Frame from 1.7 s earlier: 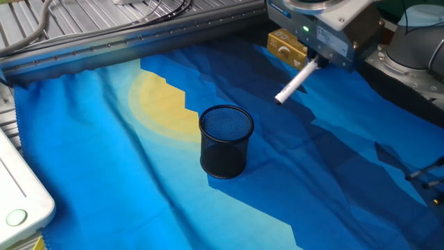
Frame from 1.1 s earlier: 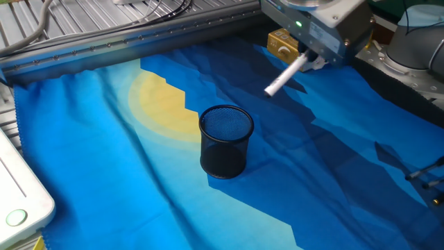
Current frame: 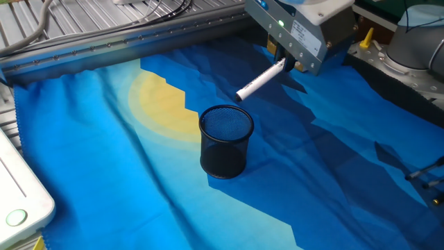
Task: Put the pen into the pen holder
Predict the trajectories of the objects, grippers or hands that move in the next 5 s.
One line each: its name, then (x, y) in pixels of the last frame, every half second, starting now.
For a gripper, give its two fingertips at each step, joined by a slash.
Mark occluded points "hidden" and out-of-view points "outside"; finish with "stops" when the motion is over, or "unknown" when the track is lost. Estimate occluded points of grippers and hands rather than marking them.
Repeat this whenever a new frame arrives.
white marker pen with black cap: (267, 76) (267, 76) (267, 77) (267, 79) (266, 84) (266, 87) (264, 74) (268, 55) (257, 76) (251, 84) (250, 82)
robot gripper: (279, 62)/(288, 69) (279, 63)/(288, 69) (279, 63)/(288, 70) (279, 65)/(288, 72) (278, 71)/(287, 78) (278, 74)/(287, 81) (277, 62)/(286, 69) (283, 42)/(293, 49) (271, 65)/(280, 72) (266, 73)/(274, 80) (265, 70)/(273, 78)

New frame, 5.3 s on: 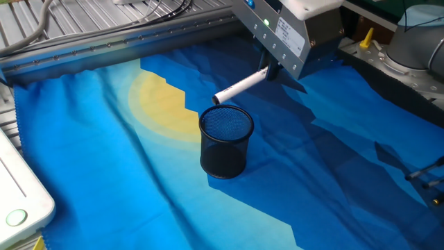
white marker pen with black cap: (248, 83) (251, 86) (251, 91) (253, 94) (252, 100) (245, 110) (244, 110) (254, 104) (253, 105) (245, 113) (205, 132)
robot gripper: (262, 72)/(271, 79) (265, 74)/(273, 82) (265, 79)/(273, 86) (266, 82)/(275, 89) (265, 88)/(273, 95) (257, 98)/(265, 104) (256, 101)/(264, 108) (266, 94)/(273, 100) (266, 90)/(274, 97) (260, 88)/(271, 98) (255, 93)/(266, 103)

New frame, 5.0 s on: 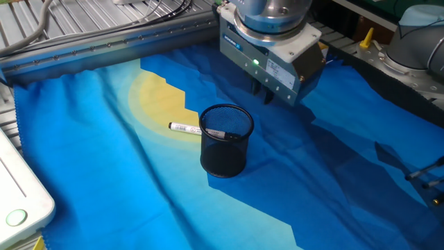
black mesh pen holder: (225, 140) (225, 140) (225, 140) (225, 140) (225, 140) (227, 148) (232, 160) (232, 160) (233, 161) (234, 163) (235, 165)
robot gripper: (255, 93)/(266, 103) (239, 100)/(260, 117) (241, 90)/(255, 101) (226, 85)/(234, 92) (212, 104)/(218, 110) (210, 111)/(214, 116) (218, 120)/(223, 124) (219, 119)/(225, 123) (213, 123)/(220, 128) (212, 125)/(222, 132) (211, 127)/(224, 136)

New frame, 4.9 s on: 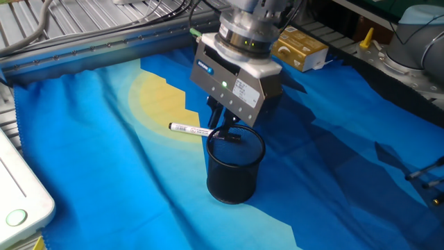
black mesh pen holder: (234, 164) (236, 168) (237, 171) (237, 171) (237, 171) (237, 171) (238, 175) (239, 178) stops
robot gripper: (212, 126)/(223, 135) (208, 127)/(226, 139) (206, 127)/(227, 141) (209, 126)/(229, 140) (212, 124)/(231, 139) (214, 123)/(231, 139) (215, 126)/(227, 145) (215, 129)/(223, 151) (214, 123)/(218, 145) (211, 116)/(215, 135) (212, 115)/(215, 133)

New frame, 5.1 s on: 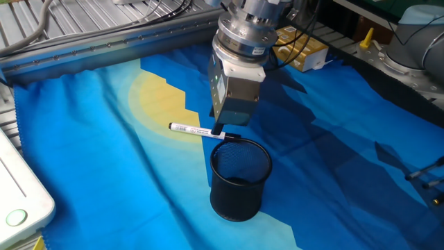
white marker pen with black cap: (205, 133) (205, 133) (205, 133) (205, 133) (205, 133) (205, 133) (205, 132) (206, 130) (207, 128) (213, 125) (228, 119)
robot gripper: (212, 115)/(216, 133) (216, 113)/(221, 131) (217, 110)/(223, 129) (218, 111)/(224, 129) (217, 116)/(223, 134) (216, 121)/(222, 138) (216, 124)/(222, 139) (219, 125)/(223, 136) (222, 126)/(223, 133) (228, 121)/(230, 128) (244, 114)/(247, 122)

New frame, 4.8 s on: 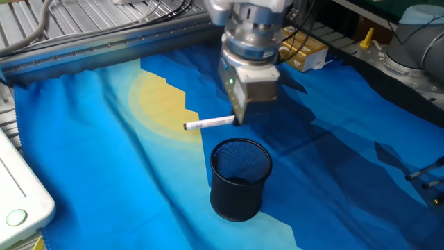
white marker pen with black cap: (219, 122) (242, 116) (266, 111) (293, 113) (315, 117) (315, 117) (302, 117) (292, 117) (288, 118) (288, 115) (287, 112)
robot gripper: (234, 117)/(237, 124) (259, 111)/(262, 119) (284, 105)/(288, 114) (310, 107)/(315, 115) (332, 110)/(337, 118) (331, 109)/(337, 118) (318, 111)/(324, 119) (307, 112)/(313, 121) (303, 114)/(309, 122) (304, 111)/(309, 119) (303, 108)/(308, 117)

